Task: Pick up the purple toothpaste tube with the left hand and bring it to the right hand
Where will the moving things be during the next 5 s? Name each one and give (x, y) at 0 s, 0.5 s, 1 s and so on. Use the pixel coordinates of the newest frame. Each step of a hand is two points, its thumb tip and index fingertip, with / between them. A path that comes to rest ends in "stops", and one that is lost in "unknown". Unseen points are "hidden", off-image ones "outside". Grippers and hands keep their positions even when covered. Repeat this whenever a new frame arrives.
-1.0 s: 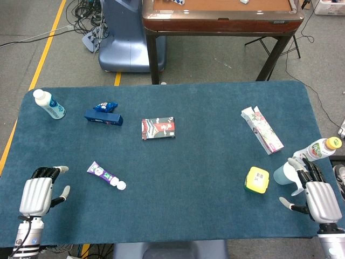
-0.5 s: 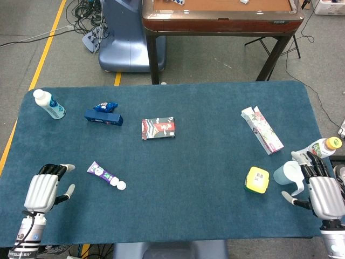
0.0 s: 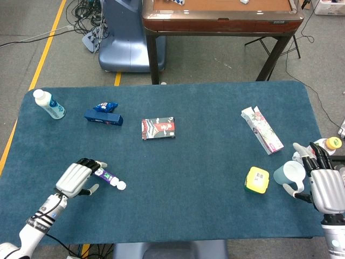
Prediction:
purple toothpaste tube: (106, 175) (106, 175) (105, 175) (105, 175) (105, 175) (107, 174) (109, 172) (123, 175) (145, 180) (156, 183) (162, 187)
left robot hand: (98, 185)/(106, 165) (109, 185)/(121, 168) (105, 182)/(115, 168) (102, 181)/(112, 167) (101, 179)/(108, 169) (103, 178)/(104, 169) (105, 178)/(105, 169) (122, 180)/(120, 171) (142, 186)/(141, 176) (153, 189)/(153, 179) (160, 192)/(159, 181)
right robot hand: (284, 185)/(294, 144) (287, 188)/(299, 147) (286, 189)/(298, 148) (287, 190)/(299, 149) (288, 191)/(300, 151) (280, 191)/(289, 150) (259, 190)/(256, 149) (217, 195)/(211, 154) (180, 208)/(173, 159) (163, 214)/(154, 165) (154, 215)/(142, 166)

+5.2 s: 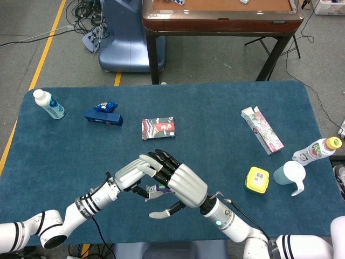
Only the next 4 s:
purple toothpaste tube: (165, 188) (166, 189) (167, 189) (166, 188) (166, 189) (165, 188) (157, 184) (135, 175) (122, 171)
left robot hand: (163, 193)/(162, 182) (165, 194)/(164, 183) (167, 194)/(164, 183) (166, 193)/(163, 182) (167, 193)/(164, 182) (165, 192)/(164, 182) (156, 188)/(157, 178) (134, 179)/(136, 170) (121, 175)/(126, 166)
right robot hand: (150, 215)/(137, 166) (148, 217)/(135, 169) (146, 217)/(133, 170) (148, 216)/(134, 170) (147, 214)/(134, 168) (148, 212)/(135, 166) (158, 205)/(149, 156) (180, 192)/(174, 144) (195, 185)/(193, 138)

